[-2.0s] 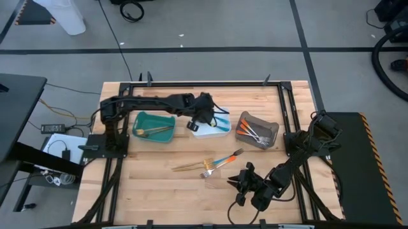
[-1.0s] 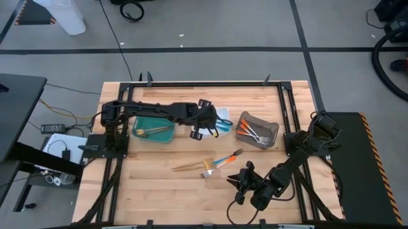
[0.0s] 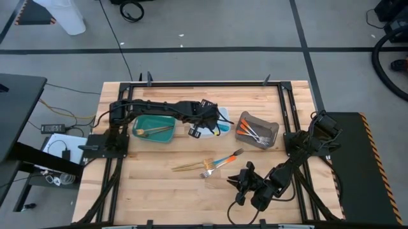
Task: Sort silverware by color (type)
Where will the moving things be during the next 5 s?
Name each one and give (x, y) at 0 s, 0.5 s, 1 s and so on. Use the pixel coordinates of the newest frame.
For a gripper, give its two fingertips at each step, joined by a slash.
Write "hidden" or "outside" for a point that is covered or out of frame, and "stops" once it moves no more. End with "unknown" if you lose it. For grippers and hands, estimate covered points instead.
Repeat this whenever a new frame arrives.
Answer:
robot's left gripper: (206, 119)/(205, 121) (210, 118)/(208, 124) (208, 141)/(206, 147) (198, 156)/(197, 162) (195, 163)/(194, 169) (198, 159)/(197, 164) (195, 159)/(196, 164) (193, 160)/(193, 161) (187, 155)/(187, 156) (180, 145)/(180, 146) (172, 131)/(172, 131)
robot's right gripper: (227, 181)/(228, 178) (228, 181)/(229, 178) (237, 174)/(238, 171) (233, 174)/(234, 171) (232, 170)/(233, 168) (233, 160)/(234, 157) (231, 162)/(231, 159) stops

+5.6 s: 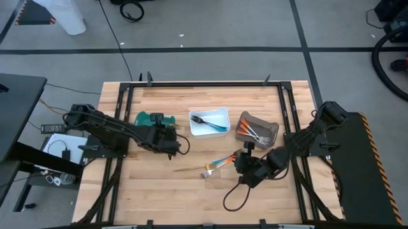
gold fork: (166, 133) (164, 127) (177, 122) (189, 121) (201, 122) (204, 123) (206, 124) (207, 124) (207, 125) stops
robot's left gripper: (163, 127)/(163, 128) (166, 124)/(166, 125) (181, 120)/(181, 121) (193, 120)/(193, 121) (205, 120)/(205, 121) (207, 120)/(207, 121) (207, 119)/(208, 123) (201, 127)/(204, 134) (205, 135)/(203, 139) (212, 133)/(209, 134) (213, 134)/(211, 134)
robot's right gripper: (232, 161)/(233, 158) (229, 154)/(230, 151) (212, 143)/(213, 140) (201, 134)/(204, 124) (200, 129)/(203, 119) (202, 123)/(203, 119) (205, 123)/(205, 122) (210, 129)/(211, 129) (212, 142)/(212, 141) (214, 147)/(214, 146) (213, 147)/(213, 146)

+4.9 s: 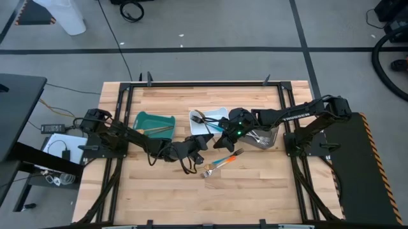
gold fork: (205, 127) (203, 128) (201, 130) (196, 130) (185, 128) (173, 129) hidden hidden hidden hidden (151, 129)
robot's left gripper: (213, 134)/(211, 134) (213, 134)/(212, 134) (210, 135)/(210, 135) (201, 134)/(201, 134) (191, 130)/(191, 130) (181, 130)/(181, 131) (172, 130)/(172, 131) (164, 128)/(165, 129) (162, 127)/(162, 128) (157, 126)/(157, 127) (155, 126)/(155, 127)
robot's right gripper: (213, 147)/(214, 147) (213, 147)/(213, 146) (213, 148)/(213, 144) (217, 142)/(219, 135) (221, 146)/(222, 138) (221, 146)/(223, 137) (221, 146)/(224, 137) (223, 152)/(226, 143) (222, 163)/(225, 154) (223, 170)/(226, 160) (224, 175)/(227, 164)

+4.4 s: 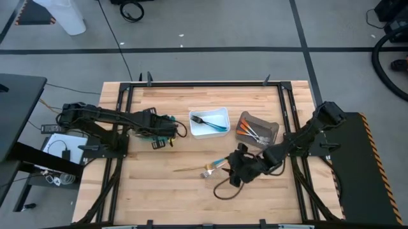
gold fork: (195, 168) (195, 168) (195, 168) (195, 168) (195, 168) (195, 168) (195, 168) (195, 168) (195, 168) (194, 166) (194, 156)
robot's left gripper: (158, 126)/(158, 128) (155, 124)/(155, 126) (155, 125)/(155, 126) (157, 125)/(157, 126) (161, 121)/(164, 127) (187, 136)/(189, 142) (192, 157)/(193, 163) (195, 164)/(196, 170) (196, 166)/(197, 171) (193, 167)/(193, 168) (194, 157)/(194, 158)

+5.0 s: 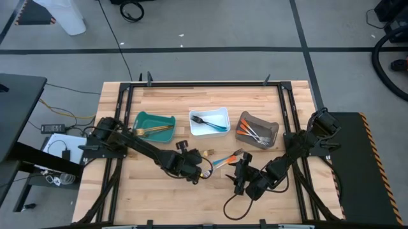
gold fork: (194, 156) (197, 157) (200, 158) (204, 152) (207, 140) (207, 135) (207, 133) (207, 132) (208, 131) stops
robot's left gripper: (194, 157)/(194, 158) (198, 157)/(198, 158) (200, 156)/(200, 157) (203, 153)/(203, 154) (213, 139)/(213, 140) (213, 133)/(213, 134) (211, 132)/(211, 133) (212, 130)/(212, 132) (212, 129)/(214, 136) (208, 135)/(208, 139) (210, 137)/(209, 138)
robot's right gripper: (226, 174)/(229, 164) (225, 176)/(227, 166) (228, 178)/(229, 168) (231, 175)/(232, 164) (222, 157)/(225, 146) (211, 145)/(214, 136) (206, 139)/(208, 131) (207, 135)/(207, 134) (212, 140)/(212, 140) (212, 148)/(213, 147) (211, 151)/(211, 151)

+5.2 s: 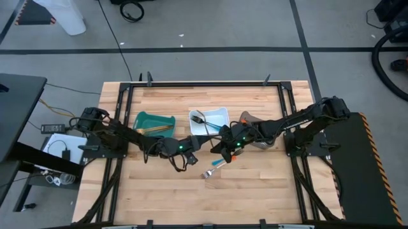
gold fork: (206, 128) (205, 129) (205, 130) (198, 135) (187, 123) hidden hidden (150, 130) (152, 130) stops
robot's left gripper: (211, 136)/(210, 137) (211, 137)/(211, 137) (210, 140)/(210, 140) (202, 139)/(202, 139) (196, 127)/(195, 128) (183, 122)/(183, 123) (173, 122)/(173, 124) (159, 128)/(159, 129) (156, 127)/(156, 128) (155, 128)/(155, 129) (161, 123)/(162, 127)
robot's right gripper: (210, 152)/(211, 151) (210, 151)/(210, 151) (209, 153)/(210, 148) (216, 150)/(218, 141) (224, 154)/(228, 145) (226, 156)/(230, 147) (226, 156)/(230, 147) (227, 155)/(230, 146) (225, 157)/(228, 148) (223, 157)/(226, 148) (225, 161)/(227, 152)

